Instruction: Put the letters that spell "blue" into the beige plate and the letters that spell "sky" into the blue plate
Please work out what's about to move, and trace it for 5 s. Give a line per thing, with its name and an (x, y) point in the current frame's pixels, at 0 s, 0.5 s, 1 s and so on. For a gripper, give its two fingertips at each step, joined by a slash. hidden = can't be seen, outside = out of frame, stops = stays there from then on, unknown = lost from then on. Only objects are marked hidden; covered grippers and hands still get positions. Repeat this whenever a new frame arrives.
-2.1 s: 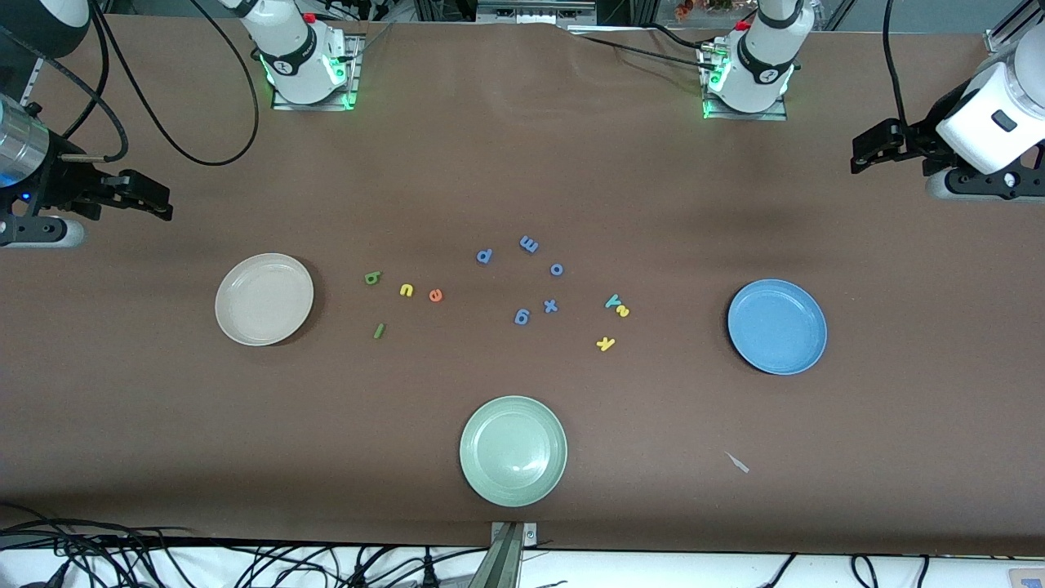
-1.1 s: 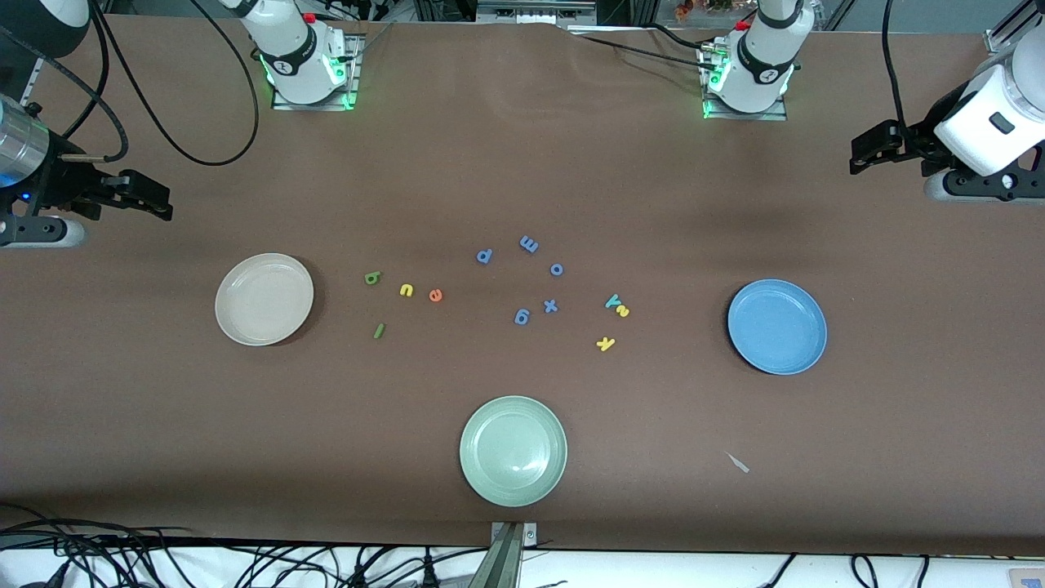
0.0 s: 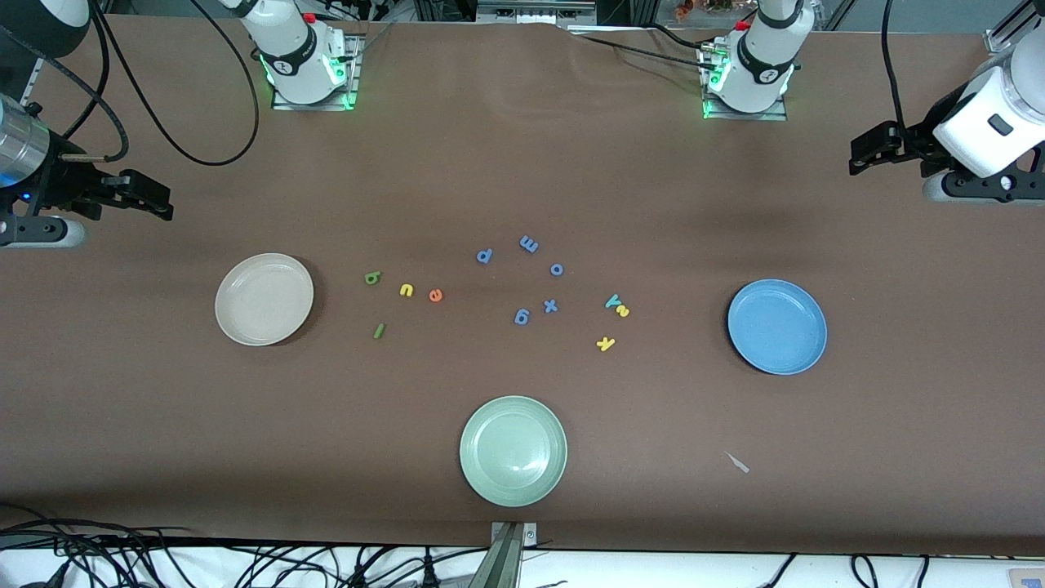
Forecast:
robot's left gripper: (853, 167)/(918, 169) (866, 176)/(932, 177) (868, 180)/(931, 179) (865, 182)/(927, 182) (864, 183)/(926, 183) (828, 213)/(889, 216) (757, 245)/(813, 253) (686, 273)/(736, 285) (651, 300)/(696, 312) (620, 317)/(661, 328) (613, 315)/(652, 325)
robot's right gripper: (103, 215)/(168, 215) (103, 215)/(169, 215) (103, 215)/(169, 215) (103, 215)/(169, 215) (103, 214)/(169, 214) (106, 215)/(171, 216) (153, 252)/(214, 251) (253, 299)/(305, 296) (339, 303)/(382, 319) (354, 314)/(393, 331) (361, 319)/(399, 336)

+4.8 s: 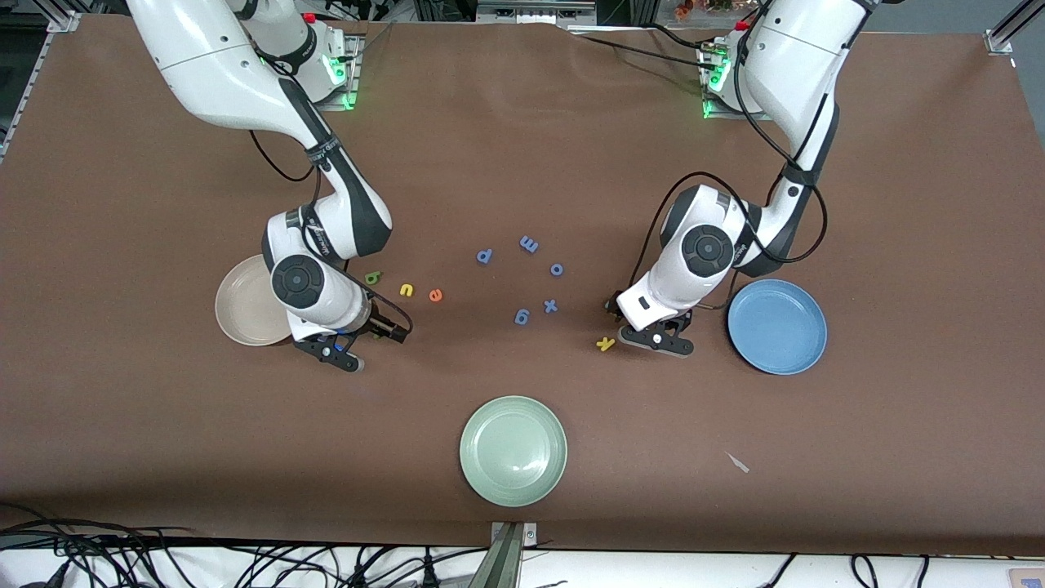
green letter l: (379, 330) (379, 330) (379, 330) hidden hidden hidden (291, 309) hidden hidden (291, 309) (291, 309)
robot's left gripper: (618, 316)/(656, 326) (588, 319)/(627, 331) (592, 344)/(631, 354) (583, 339)/(621, 350) (589, 344)/(612, 350) (594, 347)/(605, 350) (600, 351)/(611, 354) (655, 353)/(667, 357) (757, 344)/(768, 349) (772, 332)/(800, 345) (698, 323)/(732, 339)
robot's right gripper: (358, 318)/(396, 335) (368, 321)/(398, 334) (379, 329)/(383, 331) (373, 324)/(377, 325) (306, 307)/(311, 308) (269, 303)/(273, 303) (263, 295)/(292, 296) (306, 283)/(349, 289) (332, 281)/(373, 289) (348, 277)/(387, 285) (355, 276)/(388, 283)

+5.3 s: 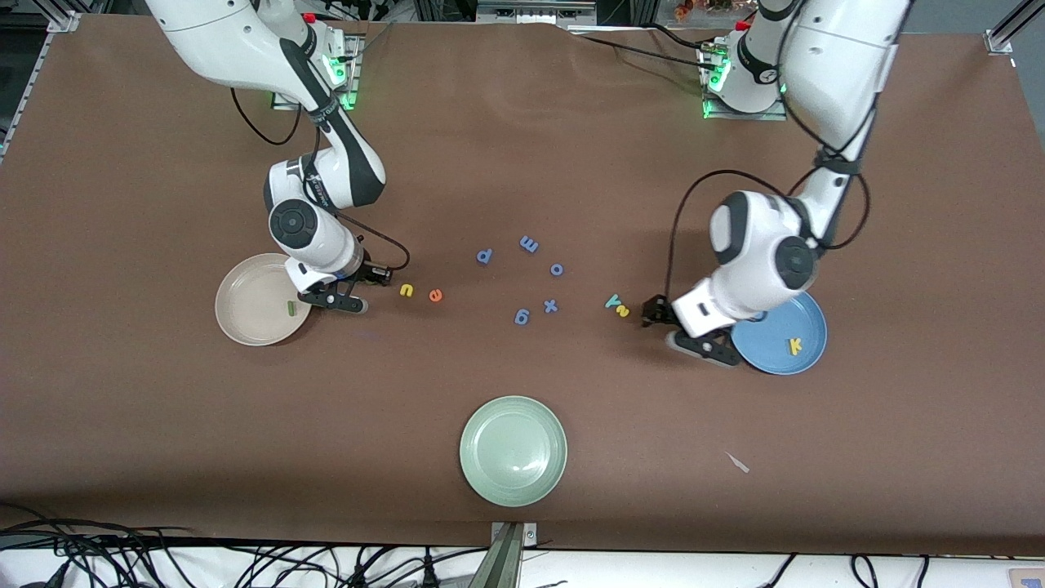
yellow letter s: (622, 310) hidden hidden hidden hidden hidden hidden hidden hidden hidden (785, 325)
robot's left gripper: (646, 322)/(681, 335) (606, 320)/(641, 331) (615, 325)/(643, 334) (616, 324)/(636, 330) (609, 318)/(633, 325) (608, 313)/(630, 319) (610, 306)/(627, 311) (614, 307)/(627, 311) (636, 316)/(648, 320) (749, 328)/(762, 334) (775, 316)/(800, 328)
robot's right gripper: (360, 277)/(383, 282) (366, 279)/(378, 282) (358, 282)/(370, 284) (310, 295)/(323, 295) (269, 305)/(296, 302) (308, 296)/(351, 297) (355, 288)/(397, 296) (381, 292)/(422, 300) (387, 291)/(425, 298) (394, 292)/(417, 297) (397, 293)/(414, 296)

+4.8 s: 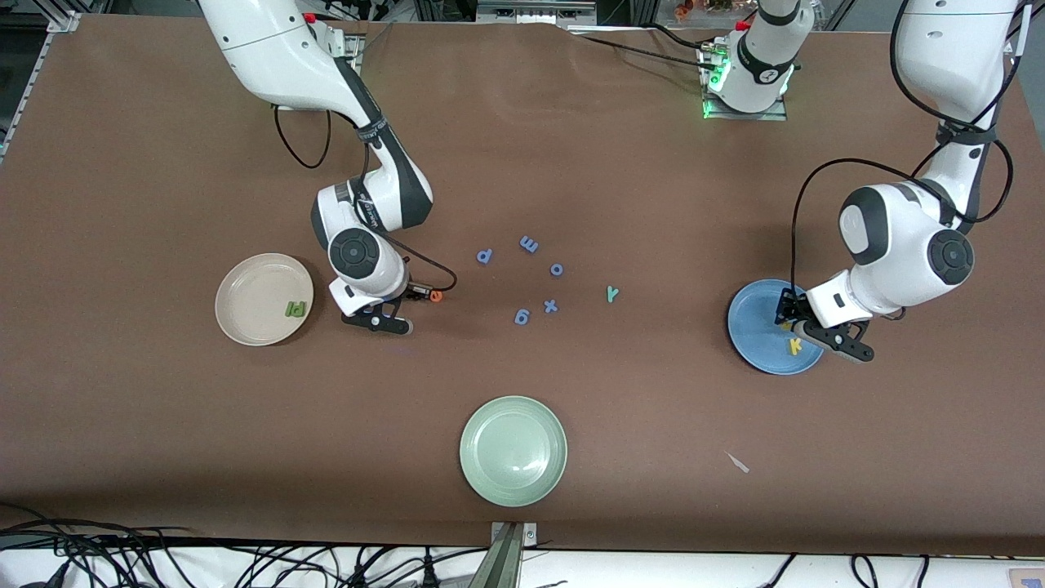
robot's left gripper: (777, 320)/(790, 326) (761, 314)/(796, 330) (667, 298)/(702, 309) (612, 286)/(647, 295) (595, 294)/(629, 302) (592, 292)/(624, 300) (603, 298)/(612, 300) (608, 302)/(613, 303) (612, 305)/(618, 307) (619, 309)/(624, 310) (690, 334)/(694, 336)
robot's right gripper: (396, 292)/(414, 296) (402, 294)/(413, 296) (399, 293)/(410, 294) (339, 292)/(351, 291) (268, 294)/(280, 292) (254, 300)/(296, 294) (337, 292)/(381, 295) (386, 289)/(428, 298) (410, 290)/(450, 301) (420, 290)/(451, 300) (430, 295)/(441, 298)

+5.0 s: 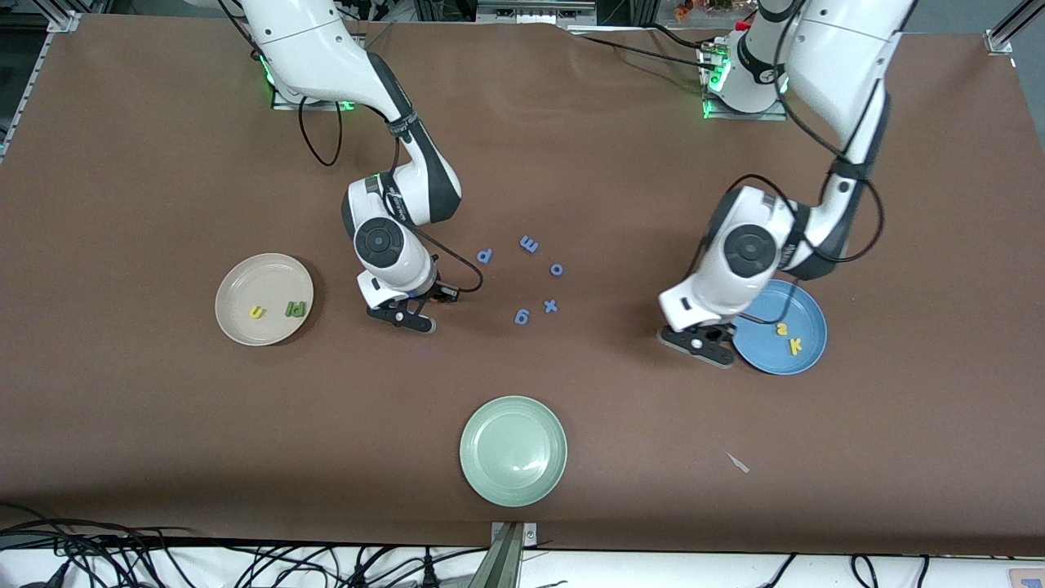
robot's left gripper: (688, 333)/(692, 335) (755, 345)/(760, 347) (779, 339)/(797, 347) (748, 323)/(790, 342) (757, 326)/(805, 347) (766, 304)/(819, 325) (824, 212)/(889, 230) (905, 153)/(978, 166) (896, 160)/(967, 168) stops
robot's right gripper: (430, 295)/(441, 298) (426, 294)/(438, 297) (354, 299)/(367, 300) (276, 296)/(289, 295) (246, 295)/(279, 293) (256, 278)/(305, 276) (235, 259)/(291, 255) (155, 224)/(214, 222) (89, 190)/(151, 193) (74, 174)/(138, 177) (73, 178)/(137, 182)

